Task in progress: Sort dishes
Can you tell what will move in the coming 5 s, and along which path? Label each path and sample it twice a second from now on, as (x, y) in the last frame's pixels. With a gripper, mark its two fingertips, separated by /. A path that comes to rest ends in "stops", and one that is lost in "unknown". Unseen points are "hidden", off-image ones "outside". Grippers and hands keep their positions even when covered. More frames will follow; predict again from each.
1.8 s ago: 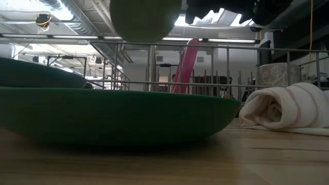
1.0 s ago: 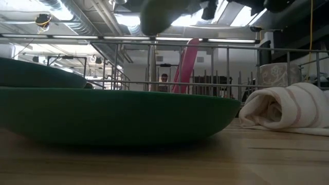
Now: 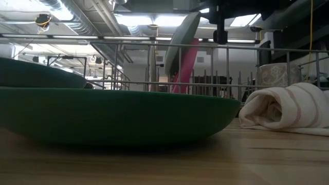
light green plate: (182, 44) (178, 52) (176, 55) (177, 57) (179, 59) (181, 62) (185, 65) (194, 68) stops
wire dish rack: (218, 78) (214, 80) stops
robot's right gripper: (188, 15)/(189, 16) (183, 27)/(184, 28) (182, 25)/(183, 30) (182, 29)/(184, 36) (183, 32)/(185, 39) (180, 24)/(182, 30) (183, 33)/(185, 38) (182, 28)/(184, 34) outside/(196, 1) (224, 21)/(230, 26) (213, 35)/(219, 40)

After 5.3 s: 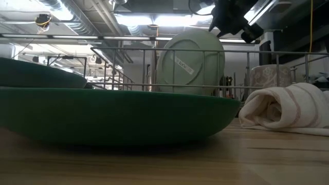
light green plate: (191, 64) (191, 64) (191, 64) (188, 64) (178, 59) (175, 63) (171, 67) (170, 69) stops
robot's left gripper: outside outside outside outside outside outside outside outside outside outside (122, 2)/outside
robot's right gripper: (209, 33)/(216, 39) (210, 29)/(216, 35) (207, 29)/(212, 36) (200, 32)/(204, 39) (185, 24)/(185, 25) (181, 27)/(181, 27) (177, 36)/(178, 37) (178, 40)/(180, 43) (177, 35)/(181, 42) (182, 23)/(186, 30) outside

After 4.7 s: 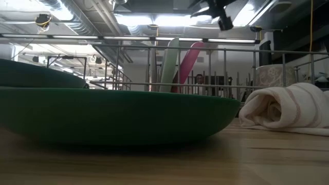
dark green plate: (111, 115) (111, 115) (111, 115) (111, 115) (112, 115) (113, 116) (113, 117) (112, 104) (122, 53) (133, 59) (134, 69)
robot's left gripper: outside (121, 3)/outside (119, 4)/outside (102, 18)/(98, 4) (94, 21)/(89, 6) (92, 29)/(87, 16) (92, 30)/(86, 16) (92, 30)/(87, 16) (94, 27)/(90, 11) (101, 20)/(98, 3) (100, 30)/(99, 17)
robot's right gripper: (188, 10)/(191, 17) outside (230, 19)/(244, 30) (235, 85)/(252, 94) (224, 99)/(241, 110) (224, 110)/(241, 120) (222, 127)/(224, 129) (218, 121)/(221, 123) (216, 74)/(218, 75) (223, 64)/(224, 65) (211, 53)/(211, 54)

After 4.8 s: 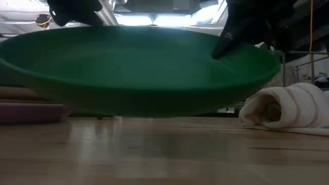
dark green plate: (139, 71) (126, 65) (112, 59) (94, 48) (87, 21) (87, 12) (88, 12) (96, 19) (127, 18) (154, 1) (152, 3)
robot's left gripper: (101, 24)/(99, 10) (98, 40)/(98, 30) (98, 40)/(98, 39) (99, 39)/(99, 39) (99, 38)/(99, 38) (100, 38)/(100, 38) (99, 38)/(99, 38) (100, 39)/(100, 39) outside outside outside
robot's right gripper: (215, 57)/(216, 58) (205, 48)/(206, 49) (199, 41)/(202, 45) (192, 27)/(199, 38) (191, 4)/(201, 21) outside/(206, 9) outside/(211, 3) outside outside outside outside

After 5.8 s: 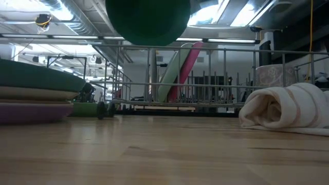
dark green plate: (148, 8) (152, 5) (155, 3) (165, 14) (166, 14) (172, 10) (183, 22) (184, 43) (179, 58) hidden hidden
robot's left gripper: outside outside outside outside outside outside outside (112, 4)/(118, 5) (110, 10)/(116, 12) (108, 13)/(114, 15) (109, 15)/(115, 17)
robot's right gripper: outside outside outside outside outside outside outside (192, 23)/(192, 24) (189, 39)/(189, 39) (190, 46)/(190, 47) (184, 52)/(184, 52)

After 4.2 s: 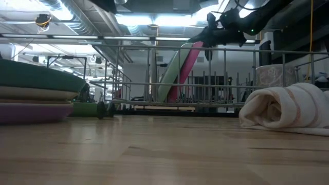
robot's right gripper: (189, 41)/(189, 41) (189, 50)/(189, 51) (183, 54)/(183, 55) (178, 64)/(178, 65) (176, 64)/(176, 65) (174, 62)/(177, 67) (176, 64)/(179, 68) (176, 56)/(179, 61) (173, 52)/(176, 58) (172, 54)/(175, 59) (176, 62)/(179, 67)

